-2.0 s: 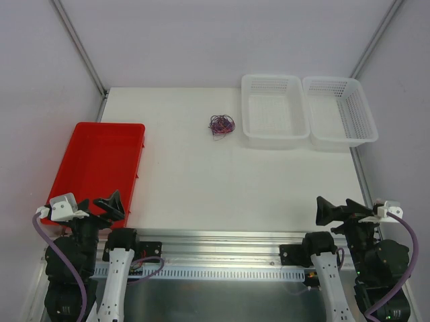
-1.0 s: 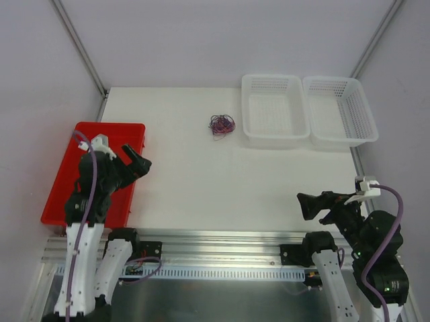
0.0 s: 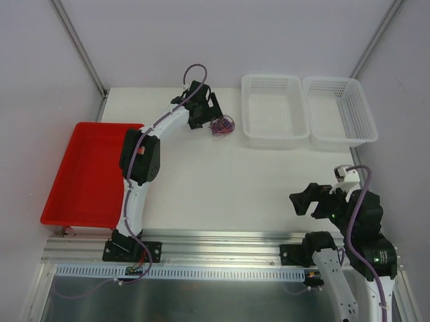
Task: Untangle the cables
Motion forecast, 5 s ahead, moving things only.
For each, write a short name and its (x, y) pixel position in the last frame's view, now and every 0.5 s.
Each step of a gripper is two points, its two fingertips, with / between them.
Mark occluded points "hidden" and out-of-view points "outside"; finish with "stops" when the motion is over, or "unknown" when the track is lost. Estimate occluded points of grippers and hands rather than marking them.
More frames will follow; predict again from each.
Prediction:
tangled bundle of thin cables: (222, 125) (219, 132) (220, 184) (214, 210) (211, 213) (216, 209) (231, 198) (260, 183) (264, 181) (244, 193) (243, 194)
long purple cable: (221, 125) (218, 131) (219, 183) (214, 208) (210, 211) (211, 205) (214, 188) (201, 170) (191, 172) (188, 186) (189, 187)
shorter purple cable: (222, 125) (219, 131) (220, 184) (214, 209) (211, 212) (215, 208) (227, 196) (243, 182) (238, 181) (221, 193) (221, 194)
dark brown cable: (222, 124) (220, 131) (220, 184) (215, 209) (212, 212) (217, 208) (232, 197) (264, 178) (269, 174) (245, 186) (243, 188)
robot's left gripper: (202, 126)/(221, 118) (211, 135)/(212, 135) (211, 178)/(212, 178) (198, 205)/(207, 205) (190, 203)/(202, 202) (197, 202)/(200, 202) (191, 179)/(192, 179) (157, 153)/(158, 152) (143, 150)/(144, 150) (152, 173)/(152, 173) (157, 177)/(157, 177)
robot's right gripper: (292, 195)/(314, 194) (286, 196)/(307, 194) (261, 192)/(279, 188) (233, 207)/(250, 199) (221, 206)/(233, 201) (217, 207)/(227, 204) (234, 199)/(234, 199) (282, 171)/(282, 171) (309, 169)/(309, 169) (274, 184)/(293, 183) (214, 192)/(227, 185)

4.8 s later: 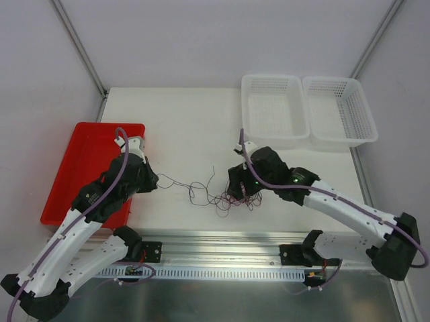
tangled bundle of thin cables: (243, 194) (243, 194) (243, 197) (273, 200) (298, 203) stops
long purple cable: (189, 187) (189, 187) (184, 183) (177, 168) (174, 160) (186, 177) (187, 183) (187, 184) (187, 184) (188, 185) (188, 188)
shorter purple cable: (221, 194) (221, 194) (219, 193) (238, 186) (255, 179) (254, 180) (254, 181) (253, 181) (253, 181) (257, 179) (257, 179)
dark brown cable: (243, 188) (243, 188) (243, 192) (273, 197) (298, 201) stops
robot's left gripper: (156, 177)/(157, 177) (157, 178)/(157, 177) (149, 175)/(150, 174) (118, 149)/(118, 148) (111, 137)/(112, 137) (146, 168)/(151, 168) (167, 169)/(187, 171) (194, 165)/(207, 172) (216, 173)/(221, 180) (217, 177)/(218, 177) (213, 172)/(213, 172)
robot's right gripper: (229, 191)/(243, 183) (198, 193)/(210, 189) (227, 195)/(229, 195) (276, 191)/(278, 192) (286, 192)/(289, 193) (275, 184)/(284, 187) (259, 188)/(276, 187) (251, 192)/(270, 187) (249, 193)/(266, 187) (246, 192)/(264, 188) (238, 187)/(255, 185)

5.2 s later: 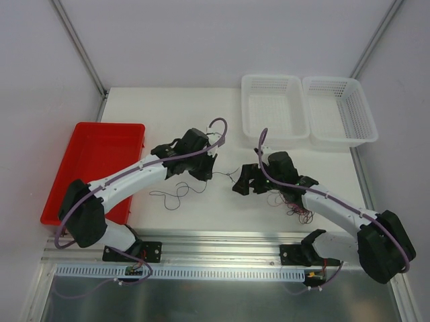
long purple cable: (187, 189) (184, 193) (179, 193) (172, 198) (172, 209) (171, 213) (172, 211) (178, 199) (185, 172) (118, 146) (103, 172)
robot's left gripper: (211, 176)/(212, 177) (208, 181)/(209, 181) (199, 180)/(200, 180) (187, 179)/(188, 179) (177, 180)/(184, 181) (167, 202)/(187, 203) (168, 210)/(183, 206) (178, 207)/(178, 207) (185, 160)/(186, 160) (120, 133)/(120, 133) (94, 163)/(97, 159)
robot's right gripper: (233, 188)/(249, 185) (225, 189)/(236, 184) (237, 184)/(237, 184) (266, 176)/(277, 176) (258, 189)/(279, 187) (259, 193)/(280, 190) (260, 194)/(280, 192) (261, 195)/(281, 193) (263, 197)/(283, 195) (269, 200)/(290, 198) (269, 200)/(290, 198)

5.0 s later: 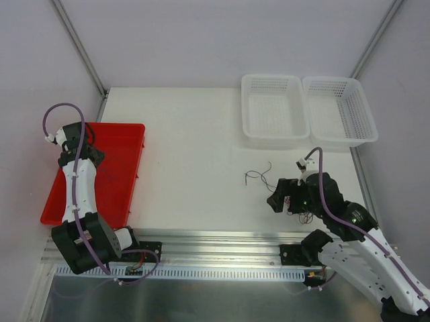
tangled bundle of thin cables: (298, 203) (298, 203) (298, 203) (298, 203) (298, 203) (291, 200) (281, 192) (303, 188) (295, 193) stops
shorter purple cable: (263, 178) (263, 178) (263, 178) (263, 178) (260, 178) (233, 175) (198, 162) (134, 153) (157, 157) (152, 141) (115, 129)
dark brown cable: (298, 201) (298, 201) (298, 201) (298, 201) (298, 201) (290, 197) (279, 188) (304, 182) (296, 187) stops
robot's left gripper: (94, 163)/(97, 159) (114, 155)/(133, 141) (178, 160)/(199, 161) (229, 173)/(249, 177) (236, 176)/(236, 176) (194, 152)/(195, 152) (143, 134)/(144, 134) (122, 136)/(123, 136) (147, 140)/(148, 140) (141, 116)/(141, 115) (81, 81)/(82, 81)
robot's right gripper: (269, 200)/(290, 198) (271, 193)/(294, 194) (272, 191)/(293, 194) (279, 192)/(301, 199) (277, 196)/(299, 203) (279, 201)/(287, 204) (293, 199)/(293, 199) (306, 187)/(306, 187) (283, 191)/(287, 193) (266, 195)/(285, 197) (268, 202)/(287, 202)

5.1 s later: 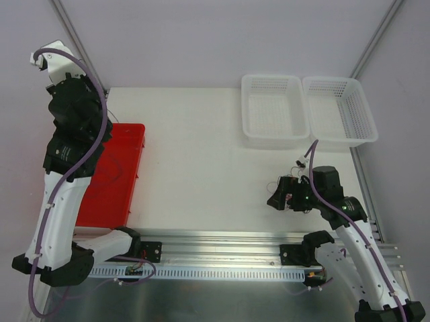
tangled bundle of thin cables: (294, 193) (294, 193) (294, 193) (292, 193) (282, 193) (270, 197) (270, 196) (270, 195) (270, 195) (256, 190) (242, 189)
shorter purple cable: (110, 127) (108, 151) (109, 160) stops
dark brown cable: (295, 188) (295, 188) (295, 188) (293, 188) (283, 189) (273, 192) (273, 191) (273, 190) (273, 189) (256, 180) (238, 173)
robot's left gripper: (73, 80)/(74, 80) (82, 120)/(82, 120) (86, 162)/(94, 155) (115, 159)/(138, 148) (146, 163)/(169, 160) (157, 166)/(179, 165) (187, 177)/(209, 181) (225, 185)/(247, 191) (220, 194)/(242, 199) (212, 196)/(233, 200) (206, 189)/(228, 192)
robot's right gripper: (268, 202)/(287, 202) (268, 204)/(287, 204) (271, 201)/(290, 201) (283, 196)/(306, 201) (259, 197)/(273, 199) (227, 194)/(240, 192) (269, 176)/(282, 178) (266, 171)/(280, 176) (265, 172)/(268, 174) (252, 161)/(252, 161) (237, 154)/(237, 154)

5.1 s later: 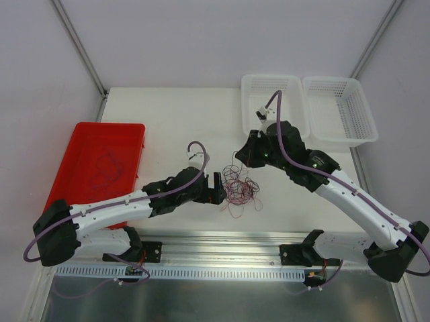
tangled bundle of thin cables: (241, 189) (242, 189) (232, 188) (207, 181) (199, 179) stops
dark brown cable: (235, 172) (236, 173) (252, 168) (318, 177) (335, 167) (314, 141) (294, 115) (275, 113) (263, 123) stops
robot's left gripper: (205, 190)/(226, 193) (217, 189)/(235, 190) (217, 183)/(218, 183) (179, 179)/(179, 178) (184, 180)/(187, 179) (177, 163)/(200, 160) (157, 158)/(182, 159) (158, 161)/(182, 164) (166, 166)/(188, 169) (168, 177)/(190, 177) (167, 179)/(189, 177)
robot's right gripper: (237, 155)/(237, 155) (237, 158)/(237, 158) (268, 152)/(268, 152) (330, 146)/(330, 146) (332, 143)/(332, 143) (312, 102)/(312, 102) (297, 65)/(297, 65) (266, 97)/(284, 99) (237, 129)/(254, 127) (204, 157)/(212, 152) (200, 171)/(202, 169)

